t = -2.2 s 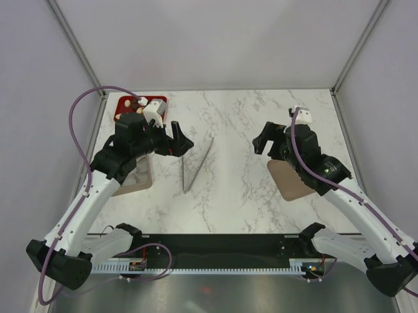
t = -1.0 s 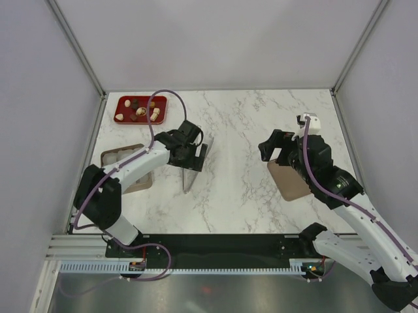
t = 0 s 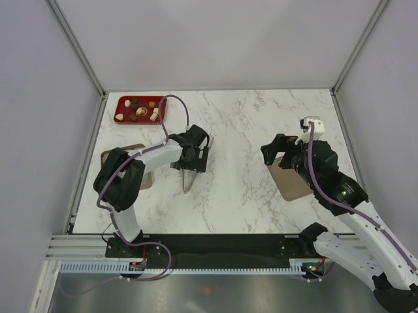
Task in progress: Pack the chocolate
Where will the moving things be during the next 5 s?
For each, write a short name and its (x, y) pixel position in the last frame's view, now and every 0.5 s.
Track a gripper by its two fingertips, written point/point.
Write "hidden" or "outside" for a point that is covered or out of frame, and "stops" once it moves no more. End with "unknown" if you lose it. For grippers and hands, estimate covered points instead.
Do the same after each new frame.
metal tongs: (192, 164) (192, 163) (192, 162) (188, 154) (183, 144) (171, 130) (154, 117) (148, 112) (150, 114) (152, 118) (150, 117)
robot's left gripper: (181, 168)/(200, 171) (181, 167)/(200, 169) (181, 167)/(200, 168) (182, 166)/(196, 167) (178, 151)/(190, 152) (169, 143)/(180, 143) (144, 124)/(154, 123) (145, 123)/(154, 123) (146, 126)/(155, 125) stops

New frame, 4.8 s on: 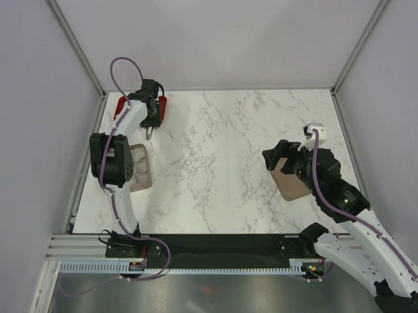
metal tongs: (152, 118) (148, 115) (136, 130) (131, 141) (132, 149) (133, 154) (133, 146) (135, 129) (142, 114) (151, 107) (153, 110)
robot's left gripper: (148, 128)/(155, 128) (145, 126)/(151, 126) (134, 134)/(140, 133) (131, 159)/(137, 158) (131, 166)/(138, 166) (133, 163)/(140, 162) (130, 161)/(140, 160) (132, 136)/(141, 134) (144, 119)/(153, 117) (149, 121)/(157, 120) (150, 121)/(159, 121)

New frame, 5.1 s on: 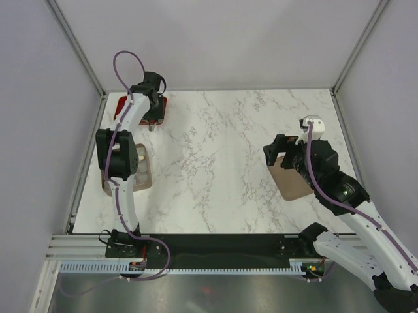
metal tongs: (153, 110) (154, 112) (154, 114) (146, 120) (135, 128) (126, 143) (127, 149) (128, 153) (129, 154) (130, 140) (135, 118)
robot's left gripper: (150, 121)/(159, 121) (150, 123)/(159, 123) (151, 125)/(158, 124) (148, 123)/(154, 123) (134, 127)/(141, 126) (122, 154)/(128, 152) (123, 162)/(129, 161) (125, 166)/(131, 165) (122, 163)/(132, 162) (123, 152)/(133, 150) (130, 128)/(140, 126)
robot's right gripper: (265, 147)/(289, 146) (265, 147)/(289, 147) (267, 148)/(291, 147) (268, 148)/(291, 147) (270, 151)/(293, 150) (261, 157)/(284, 153) (264, 158)/(287, 154) (272, 156)/(295, 152) stops

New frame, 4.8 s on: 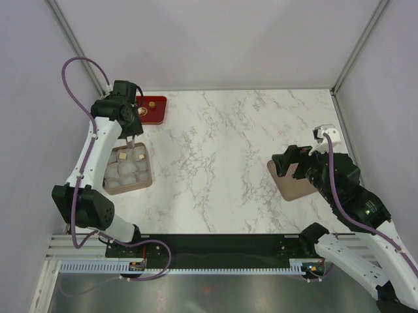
metal tongs: (131, 127) (140, 108) (151, 102) (154, 106) (151, 106) (151, 106) (146, 107) (136, 122) (129, 144) (120, 150) (110, 153)
robot's left gripper: (125, 137)/(136, 134) (136, 118)/(146, 116) (147, 111)/(157, 110) (149, 115)/(160, 114) (146, 115)/(156, 114) (149, 115)/(156, 114) (146, 117)/(152, 116) (135, 130)/(142, 130) (128, 157)/(135, 156) (119, 157)/(125, 155) (104, 161)/(111, 158)
robot's right gripper: (273, 155)/(297, 152) (270, 152)/(294, 150) (267, 149)/(292, 147) (267, 149)/(292, 148) (267, 149)/(292, 148) (267, 150)/(291, 148) (268, 150)/(292, 149) (268, 153)/(292, 151) (264, 156)/(287, 153) (266, 158)/(289, 155) (267, 158)/(289, 155)

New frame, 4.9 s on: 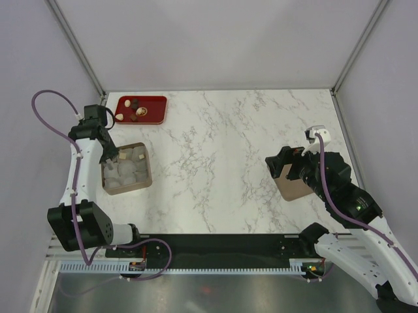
metal tongs: (110, 153) (112, 155) (112, 155) (108, 136) (129, 109) (136, 110) (138, 111) (141, 112) (139, 112) (128, 129) (127, 148)
robot's left gripper: (105, 161)/(111, 158) (108, 163)/(114, 160) (106, 165)/(116, 161) (105, 143)/(115, 138) (127, 117)/(137, 114) (132, 120)/(142, 118) (134, 120)/(143, 119) (140, 122)/(146, 121) (140, 119)/(145, 119) (128, 133)/(133, 132) (129, 160)/(134, 159)

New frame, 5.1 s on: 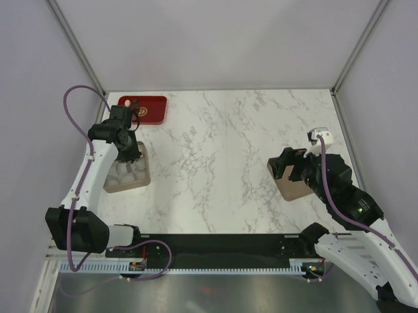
metal tongs: (129, 153) (131, 159) (131, 159) (129, 147) (133, 120) (135, 112) (132, 112) stops
robot's left gripper: (131, 161)/(136, 160) (133, 167)/(139, 166) (132, 167)/(140, 164) (131, 155)/(139, 153) (131, 126)/(139, 123) (132, 123)/(141, 121) (131, 123)/(139, 120) (129, 123)/(137, 120) (131, 126)/(139, 123) (132, 125)/(138, 123) (129, 123)/(135, 121)

